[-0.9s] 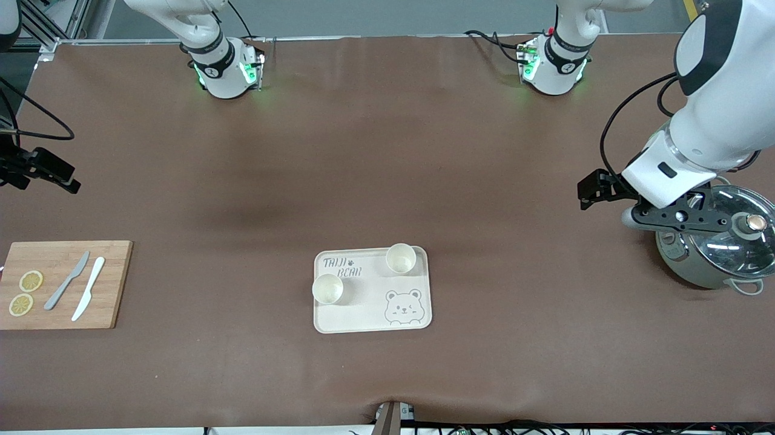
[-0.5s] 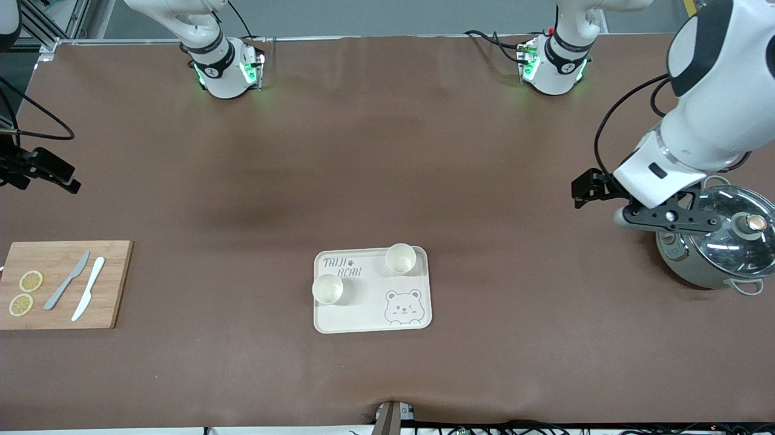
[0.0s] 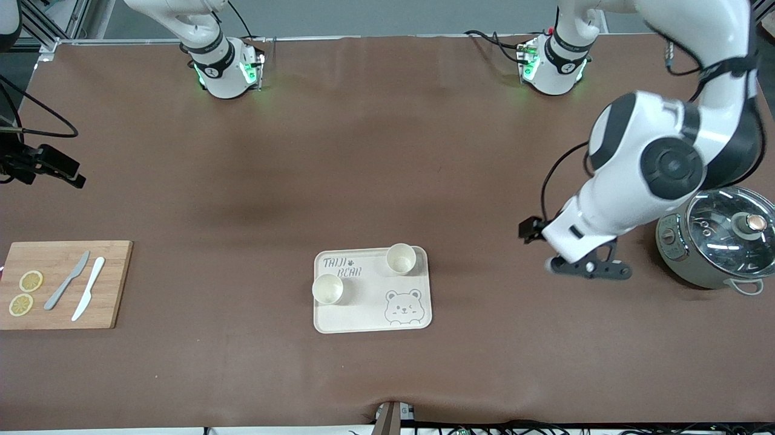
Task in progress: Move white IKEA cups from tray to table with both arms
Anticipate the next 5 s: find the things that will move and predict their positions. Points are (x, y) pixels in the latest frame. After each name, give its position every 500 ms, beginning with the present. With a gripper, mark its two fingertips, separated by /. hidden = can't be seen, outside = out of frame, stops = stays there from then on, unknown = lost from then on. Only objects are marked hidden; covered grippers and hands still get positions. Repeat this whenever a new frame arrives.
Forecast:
white cup: (328, 290) (328, 290) (328, 290) (328, 290) (328, 290) (328, 290) (328, 290) (327, 291) (325, 292) (308, 297) (266, 310)
white cup: (401, 259) (401, 259) (401, 259) hidden hidden hidden hidden hidden hidden (589, 232) (587, 231)
robot's left gripper: (527, 240)/(570, 245) (453, 277)/(493, 280) (412, 266)/(448, 270) (402, 257)/(436, 261) (404, 255)/(437, 260) (412, 258)/(430, 260) (422, 262)/(423, 263) (486, 256)/(488, 256) (590, 243)/(592, 243) (598, 234)/(600, 235) (593, 235)/(595, 235)
robot's right gripper: (36, 181)/(82, 184) (67, 194)/(112, 191) (134, 229)/(171, 228) (188, 253)/(222, 256) (236, 274)/(269, 279) (274, 285)/(306, 292) (292, 290)/(323, 298) (299, 288)/(330, 294) (312, 291)/(318, 292) (308, 295)/(309, 295) (263, 310)/(264, 310)

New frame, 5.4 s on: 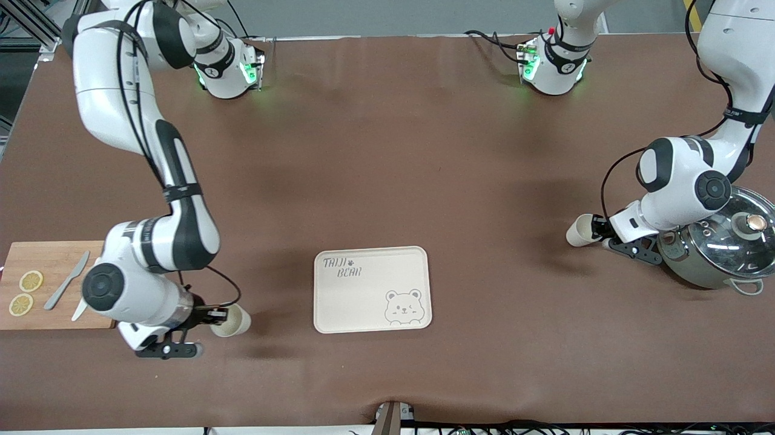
white cup: (230, 320) (174, 321) (165, 318) stops
robot's left gripper: (595, 236)/(600, 238) (598, 234)/(627, 244) (611, 252)/(652, 257) (579, 249)/(621, 250) (609, 236)/(657, 236) (615, 232)/(665, 231) (651, 216)/(702, 219) (625, 203)/(675, 208) (629, 203)/(679, 209) (624, 204)/(674, 212) (603, 192)/(654, 202)
robot's right gripper: (217, 321)/(218, 321) (160, 326)/(161, 325) (151, 323)/(152, 322) (146, 321)/(154, 320) (123, 328)/(156, 322) (85, 313)/(124, 311) (53, 274)/(96, 275) (31, 222)/(76, 221) (33, 186)/(81, 185) (42, 178)/(89, 178) (44, 176)/(90, 176)

